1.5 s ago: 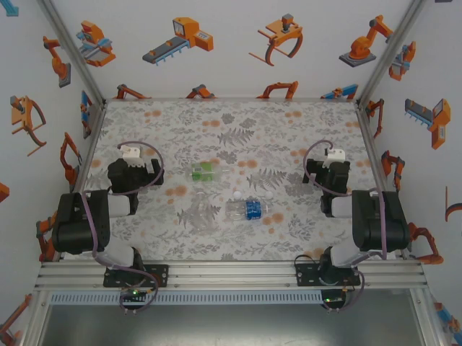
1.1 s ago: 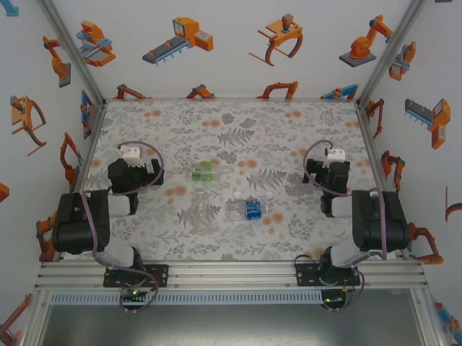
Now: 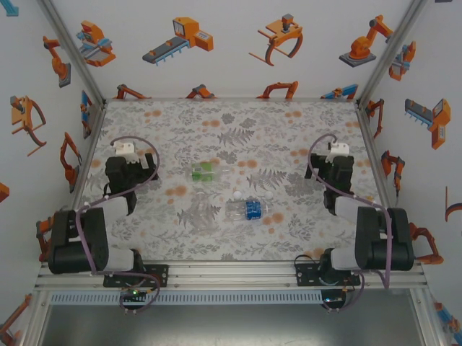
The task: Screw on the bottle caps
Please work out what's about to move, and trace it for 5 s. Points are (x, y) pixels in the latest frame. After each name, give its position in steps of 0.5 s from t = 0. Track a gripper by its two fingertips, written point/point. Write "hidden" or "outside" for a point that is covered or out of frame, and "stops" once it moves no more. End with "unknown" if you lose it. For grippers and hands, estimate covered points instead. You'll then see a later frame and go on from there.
clear bottle with blue label: (248, 210) (248, 210) (248, 210) (248, 210) (248, 210) (247, 207) (244, 177) (244, 156) (243, 151) (243, 150) (240, 147)
robot's left gripper: (130, 158)/(154, 156) (145, 135)/(170, 138) (216, 155)/(229, 177) (249, 190)/(252, 215) (253, 199)/(255, 220) (255, 200)/(256, 215) (249, 171)/(253, 186) (247, 148)/(254, 162) (246, 143)/(254, 157) (246, 142)/(256, 161) (251, 142)/(258, 159)
robot's right gripper: (313, 157)/(337, 159) (302, 149)/(321, 151) (301, 162)/(320, 165) (302, 163)/(321, 165) (302, 165)/(321, 167) (303, 167)/(322, 169) (297, 150)/(313, 151) (271, 138)/(283, 140) (254, 135)/(262, 139) (250, 134)/(258, 138) (246, 134)/(254, 136)

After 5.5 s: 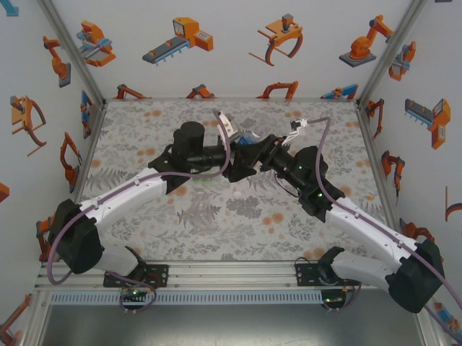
clear bottle with blue label: (239, 146) (233, 142) (226, 142) (214, 154) (218, 169) (213, 167) (208, 164) stops
robot's left gripper: (252, 148)/(258, 162) (252, 148)/(258, 161) (229, 134)/(237, 146) (216, 149)/(223, 165) (226, 162)/(232, 182) (221, 163)/(227, 181) (214, 156)/(222, 173) stops
robot's right gripper: (246, 136)/(255, 138) (249, 133)/(263, 134) (261, 129)/(282, 126) (260, 150)/(278, 149) (259, 172)/(272, 173) (260, 180)/(272, 180) stops

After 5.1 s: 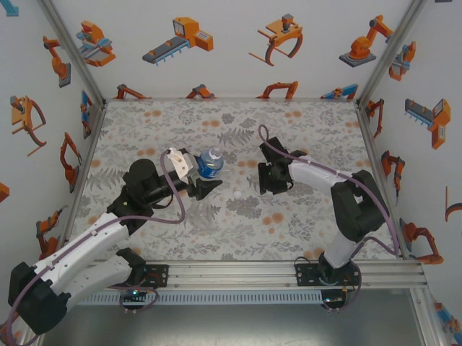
robot's right gripper: (262, 183)/(272, 183) (263, 186)/(273, 186) (259, 186)/(264, 187) (268, 189)/(273, 193) (277, 190)/(286, 195) (267, 183)/(279, 184) (266, 188)/(277, 187) stops

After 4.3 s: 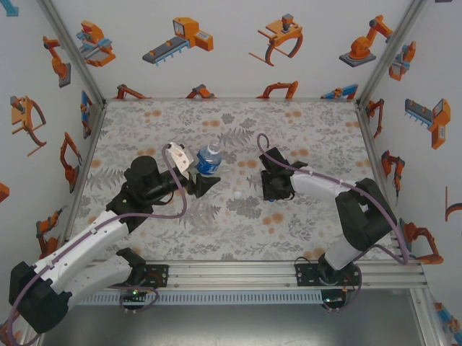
clear bottle with blue label: (207, 162) (207, 162) (207, 163) (208, 168) (211, 178) (211, 184) (213, 188) (213, 192) (214, 197) (215, 200) (216, 194)
white and blue bottle cap: (272, 200) (272, 200) (272, 200) hidden (260, 178) (245, 172) (237, 181) (235, 183) (235, 190) (236, 193) (233, 187)
robot's left gripper: (211, 156)/(220, 171) (211, 157)/(220, 172) (211, 157)/(220, 172) (211, 162)/(219, 178) (217, 171)/(220, 190) (217, 178)/(218, 197) (220, 183)/(220, 202) (220, 187)/(220, 206) (222, 191)/(220, 210) (223, 196)/(220, 214) (223, 189)/(222, 207)
robot's right gripper: (266, 188)/(275, 188) (266, 189)/(275, 189) (266, 189)/(274, 189) (267, 183)/(275, 182) (256, 168)/(262, 163) (241, 168)/(244, 158) (231, 179)/(233, 168) (229, 182)/(230, 171) (231, 192)/(229, 180) (231, 198)/(229, 186) (230, 176)/(235, 170)

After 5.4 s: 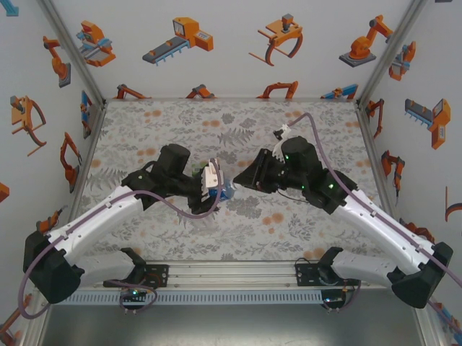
clear bottle with blue label: (219, 191) (224, 189) (227, 188) (228, 190) (228, 192) (228, 193) (228, 192) (231, 191) stops
white and blue bottle cap: (237, 183) (242, 182) (247, 181) (246, 184) (247, 187) (247, 187) (246, 185) (248, 185) (252, 184) stops
robot's left gripper: (225, 186)/(226, 203) (229, 182)/(230, 200) (234, 183)/(234, 201) (234, 184)/(234, 203) (236, 187)/(234, 206) (236, 187)/(234, 206) (235, 189)/(234, 207) (238, 188)/(237, 205) (244, 184)/(242, 203) stops
robot's right gripper: (241, 167)/(247, 171) (240, 165)/(249, 172) (240, 152)/(253, 153) (250, 184)/(253, 166) (245, 189)/(246, 171) (244, 189)/(244, 177) (243, 176)/(248, 170) (254, 170)/(260, 174) (252, 158)/(265, 159) (246, 181)/(250, 164) (247, 191)/(247, 174)

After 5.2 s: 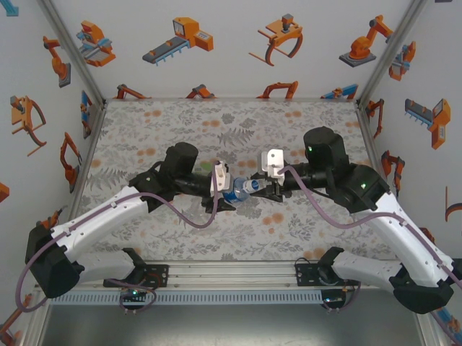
clear bottle with blue label: (234, 191) (236, 188) (237, 185) (239, 182) (238, 189) (238, 194) (237, 195) (236, 193) stops
white and blue bottle cap: (253, 185) (254, 182) (255, 179) (256, 176) (256, 182) (256, 187) (255, 190) (254, 187) stops
robot's left gripper: (242, 187)/(240, 205) (242, 186)/(240, 205) (242, 183)/(243, 201) (248, 177)/(248, 195) (246, 184)/(244, 202) (246, 190)/(243, 209) (246, 192)/(242, 210) (246, 193)/(242, 211) (244, 187)/(243, 205) (246, 184)/(246, 201) (248, 184)/(246, 202)
robot's right gripper: (246, 191)/(246, 176) (246, 178)/(249, 169) (257, 165)/(264, 169) (254, 155)/(266, 156) (249, 180)/(253, 162) (250, 194)/(250, 177) (250, 193)/(251, 177) (250, 189)/(250, 178) (251, 168)/(258, 167) (257, 160)/(266, 165) (251, 153)/(260, 145)

